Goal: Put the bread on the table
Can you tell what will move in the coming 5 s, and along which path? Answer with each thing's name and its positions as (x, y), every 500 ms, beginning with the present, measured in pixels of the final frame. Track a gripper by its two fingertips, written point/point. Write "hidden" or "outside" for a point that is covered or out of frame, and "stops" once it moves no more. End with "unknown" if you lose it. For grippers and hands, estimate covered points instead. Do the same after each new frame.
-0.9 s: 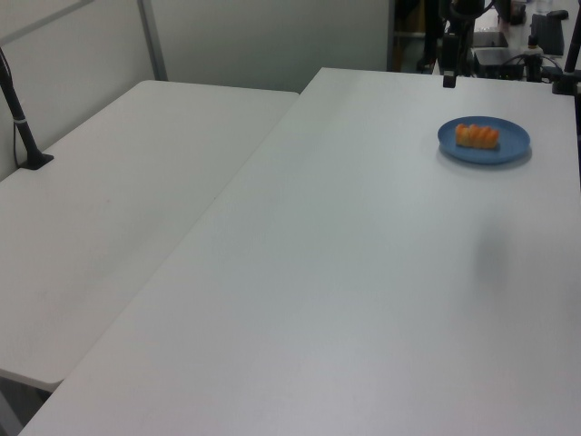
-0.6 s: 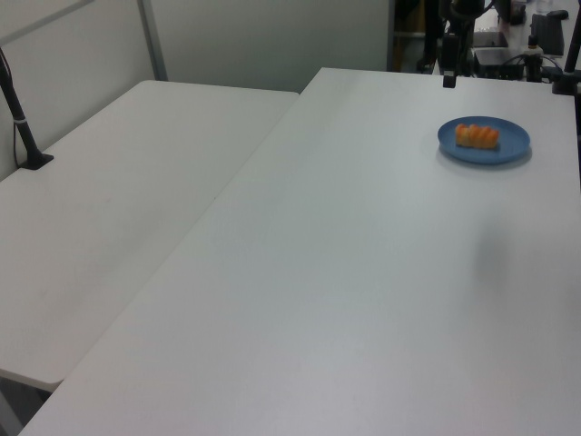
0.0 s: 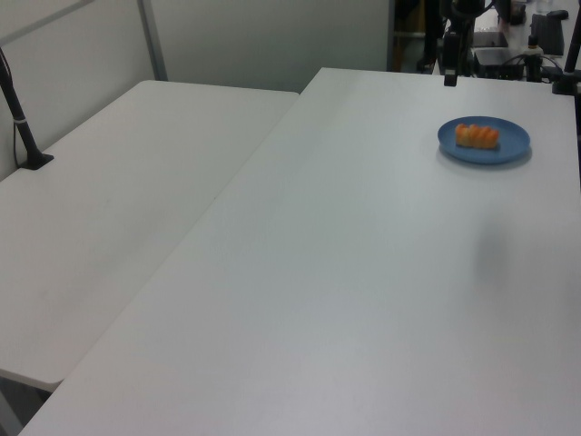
orange bread loaf: (478, 137) (478, 137) (478, 137) (478, 137) (478, 137) (478, 137) (477, 133) (475, 113) (470, 75) (469, 64) (432, 67)
gripper: (460, 65)/(450, 85) (477, 37)/(468, 54) (478, 36)/(470, 53) (480, 64)/(474, 81) (483, 111)/(477, 129) (482, 128)/(477, 145) (480, 136)/(478, 142) (479, 115)/(477, 120) (473, 77)/(472, 82) (473, 66)/(471, 70) (446, 57)/(443, 62)

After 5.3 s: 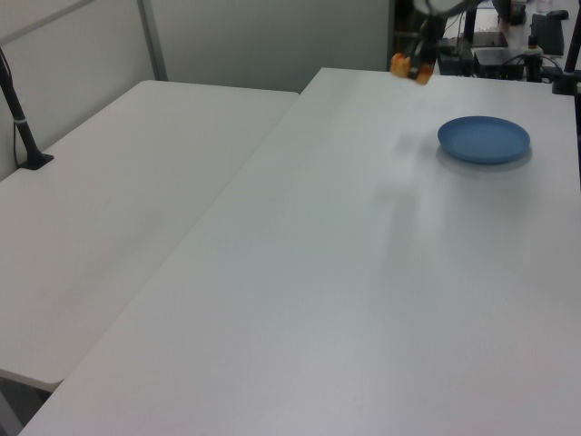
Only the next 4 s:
orange bread loaf: (412, 69) (382, 99) (365, 120) (361, 129) stops
gripper: (417, 71)/(415, 76) (385, 102)/(382, 107) (367, 122)/(364, 129) (366, 125)/(361, 138) (368, 116)/(359, 137) (362, 89)/(352, 109) (376, 71)/(363, 88) (411, 66)/(403, 84) (442, 75)/(433, 93)

